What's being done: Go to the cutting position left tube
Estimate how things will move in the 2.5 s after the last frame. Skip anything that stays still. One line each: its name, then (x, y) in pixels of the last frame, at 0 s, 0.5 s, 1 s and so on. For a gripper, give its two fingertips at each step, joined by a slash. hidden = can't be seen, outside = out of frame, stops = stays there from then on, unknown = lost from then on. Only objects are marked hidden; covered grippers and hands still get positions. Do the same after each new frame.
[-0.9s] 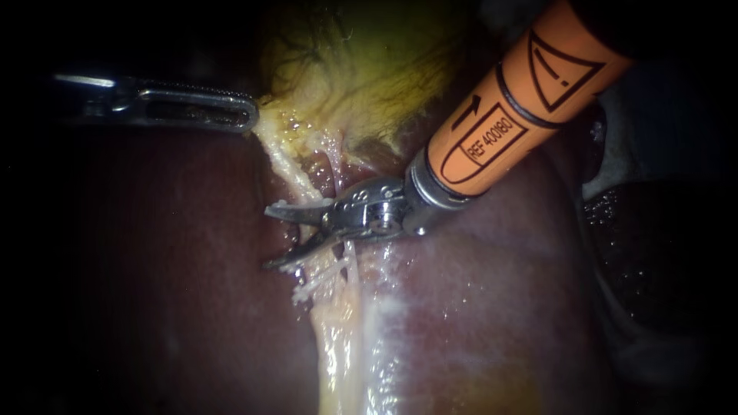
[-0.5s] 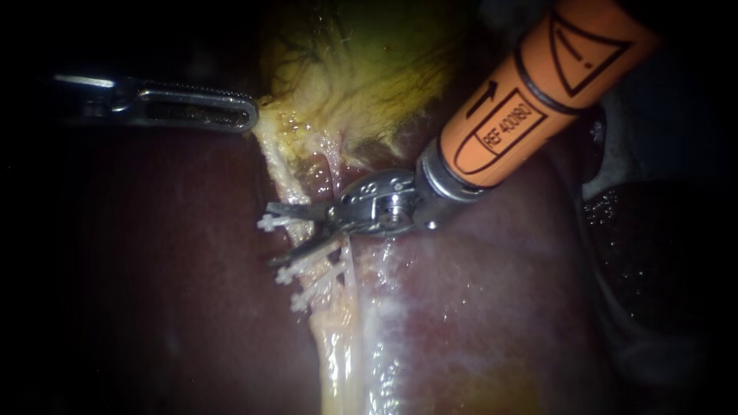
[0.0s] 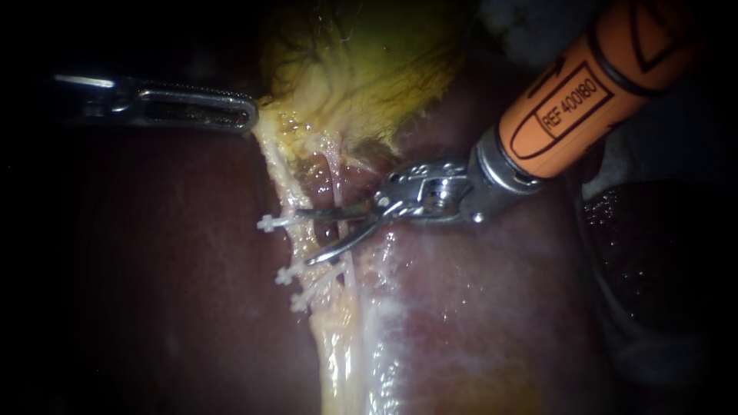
right gripper: (293, 214)/(306, 263) (300, 219)/(307, 259) (307, 224)/(309, 255) (314, 229)/(310, 251) (272, 238)/(282, 269) (231, 247)/(254, 287)

